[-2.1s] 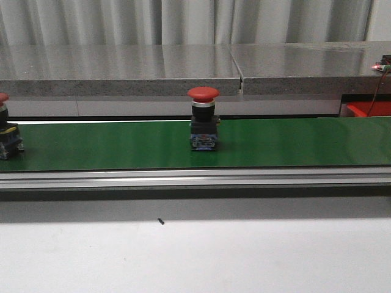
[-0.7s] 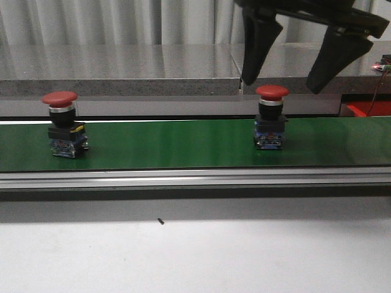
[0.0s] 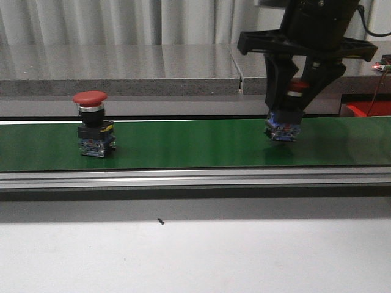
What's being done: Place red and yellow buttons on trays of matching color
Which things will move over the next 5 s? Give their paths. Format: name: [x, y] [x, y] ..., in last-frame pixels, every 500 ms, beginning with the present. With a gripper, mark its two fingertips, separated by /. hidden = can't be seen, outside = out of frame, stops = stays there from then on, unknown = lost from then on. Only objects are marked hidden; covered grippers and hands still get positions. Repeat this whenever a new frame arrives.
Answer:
red push button: [94, 124] [116, 124] [141, 123] [165, 123] [189, 123] [212, 122] [233, 122] [256, 121] [280, 121] [305, 120] [322, 119]
robot's right gripper: [274, 101]/[299, 103] outside outside outside outside outside outside outside outside [336, 29]/[384, 35] [307, 95]/[347, 97]

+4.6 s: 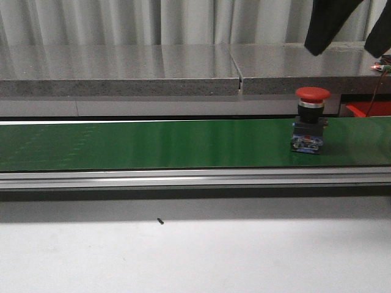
red push button: [310, 120] [325, 119] [335, 100] hidden hidden hidden hidden hidden hidden hidden hidden
robot's right gripper: [323, 43]/[369, 48] [308, 101]/[338, 102] [328, 67]/[352, 68] outside outside outside outside outside outside outside outside

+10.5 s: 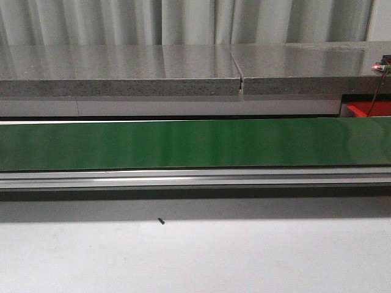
yellow push button: hidden hidden hidden hidden hidden hidden hidden [3, 127] [16, 124] [37, 124] [59, 124]

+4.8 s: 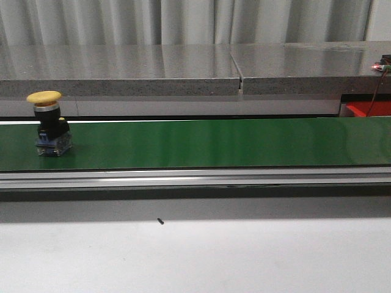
yellow push button: [50, 124] [73, 123] [95, 123] [118, 122] [140, 122] [163, 122] [186, 121] [208, 121] [231, 120] [252, 120] [274, 120]
yellow push button: hidden hidden hidden hidden hidden hidden hidden hidden [13, 128] [29, 127] [51, 126]
robot's right gripper: outside outside outside outside outside outside outside outside outside outside [300, 59]/[337, 60]

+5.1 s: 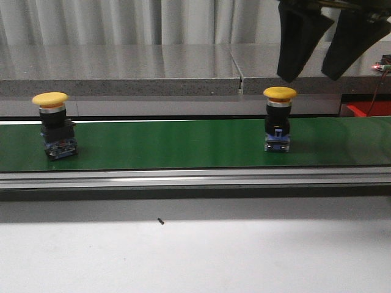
yellow push button: [279, 120] [294, 117] [323, 68] hidden hidden hidden hidden hidden hidden hidden hidden
yellow push button: [56, 126] [79, 126] [103, 126] [128, 125] [151, 125] [174, 124] [196, 124] [217, 124] [241, 123] [266, 123] [293, 122]
robot's right gripper: [292, 70]/[329, 71] [279, 95]/[302, 94] [306, 45]/[330, 46] outside outside outside outside outside outside outside [363, 82]/outside

